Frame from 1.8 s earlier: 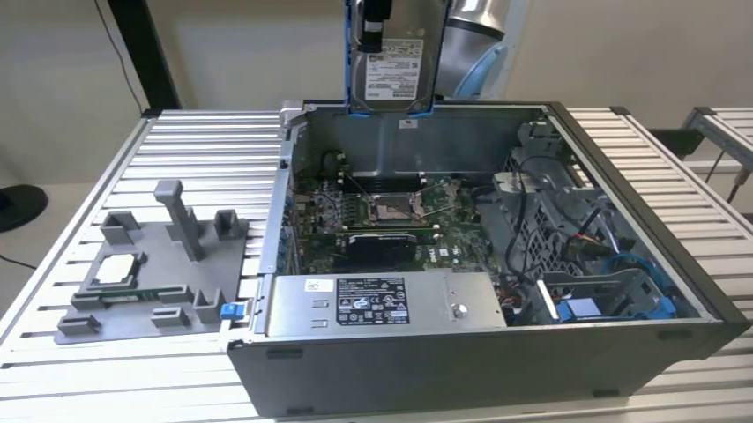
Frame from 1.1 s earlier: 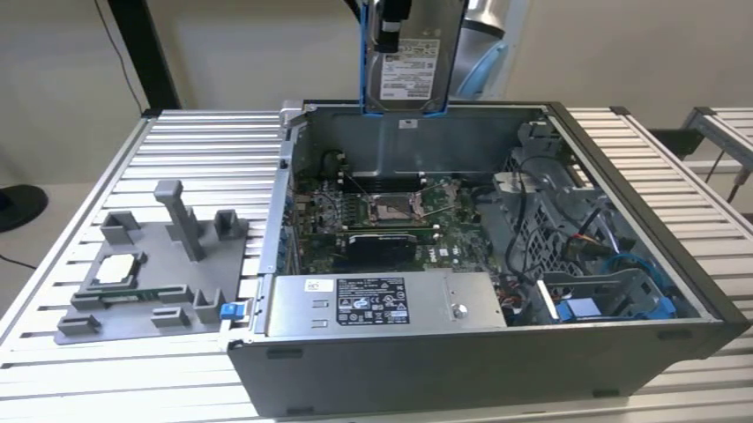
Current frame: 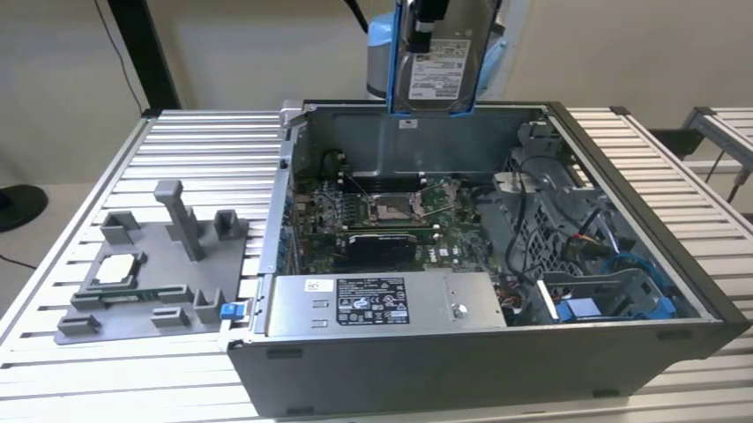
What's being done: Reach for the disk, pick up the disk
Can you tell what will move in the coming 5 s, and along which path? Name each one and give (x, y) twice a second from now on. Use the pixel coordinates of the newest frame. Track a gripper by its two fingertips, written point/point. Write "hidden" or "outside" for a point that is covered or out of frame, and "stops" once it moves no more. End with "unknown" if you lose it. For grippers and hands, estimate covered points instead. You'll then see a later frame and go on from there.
hard disk in blue caddy: (441, 48) (457, 48) (472, 48) (487, 48) (499, 48) (511, 48) (518, 48) (521, 48) stops
black robot gripper: (419, 51)/(418, 42) (434, 51)/(432, 42) (449, 51)/(446, 42) (464, 51)/(460, 42) (477, 51)/(473, 42) (488, 51)/(485, 42) (496, 51)/(492, 42) (500, 51)/(495, 42) stops

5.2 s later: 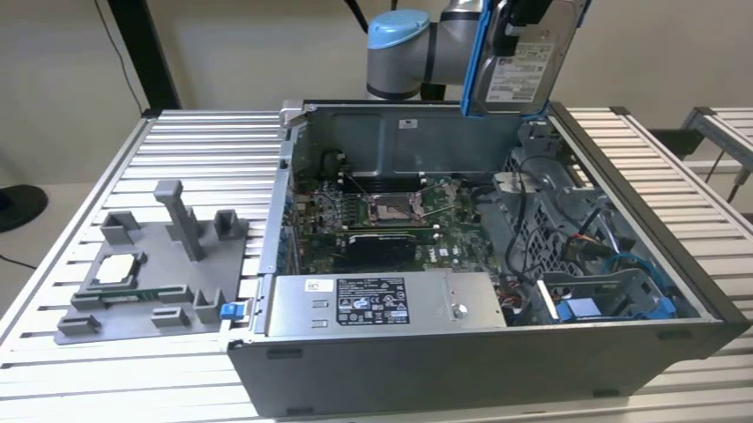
hard disk in blue caddy: (526, 52) (529, 55) (532, 58) (534, 61) (537, 64) (540, 67) (543, 71) (547, 75) (550, 79) (553, 82) (557, 86)
black robot gripper: (504, 54)/(499, 46) (506, 58)/(502, 49) (509, 61)/(505, 53) (512, 64)/(507, 56) (515, 67)/(510, 59) (518, 71)/(513, 62) (520, 75)/(516, 66) (523, 78)/(518, 69) (526, 82)/(522, 73) (530, 86)/(525, 76) (533, 90)/(528, 80)

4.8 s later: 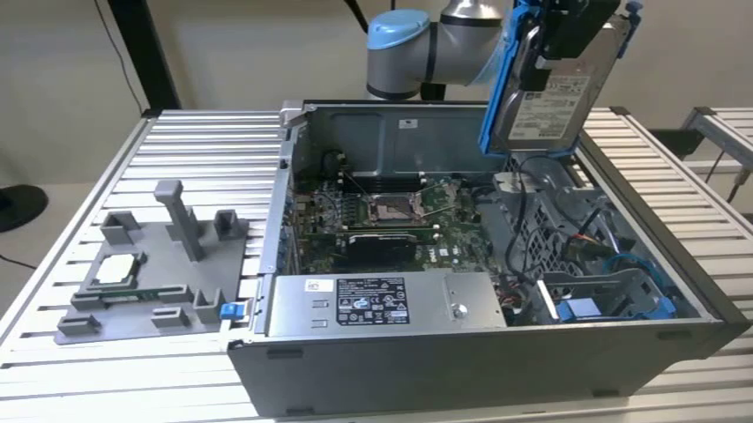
hard disk in blue caddy: (555, 85) (559, 88) (563, 92) (566, 96) (570, 99) (574, 103) (578, 108) (582, 112) (586, 116) (591, 122) (596, 128)
black robot gripper: (532, 88)/(527, 79) (535, 92)/(530, 83) (539, 97)/(533, 87) (542, 101)/(536, 91) (546, 105)/(540, 95) (549, 109)/(544, 99) (553, 114)/(547, 104) (556, 119)/(550, 109) (560, 125)/(554, 114) (565, 131)/(559, 120) (570, 138)/(563, 127)

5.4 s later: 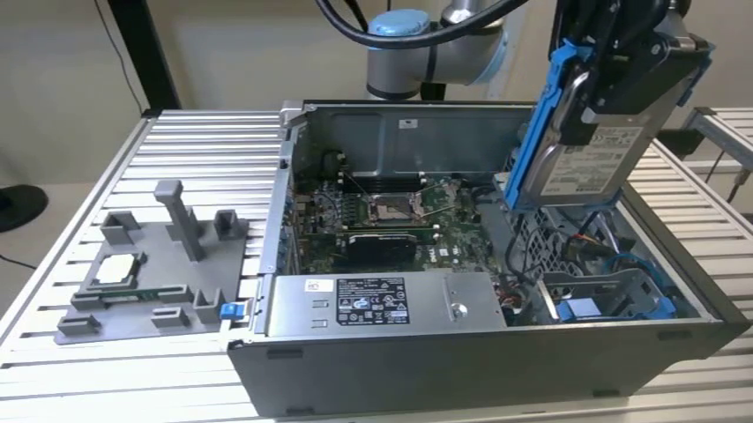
hard disk in blue caddy: (600, 133) (604, 137) (608, 141) (611, 146) (615, 150) (617, 152) (618, 153) (630, 159) (645, 166) (662, 177) (679, 187)
black robot gripper: (574, 143)/(567, 132) (578, 149)/(571, 137) (582, 154)/(575, 142) (585, 159)/(578, 147) (589, 165)/(582, 152) (591, 167)/(584, 154) (592, 168)/(585, 155) (604, 175)/(597, 162) (619, 184)/(611, 170) (638, 196)/(629, 181) (657, 208)/(647, 193)

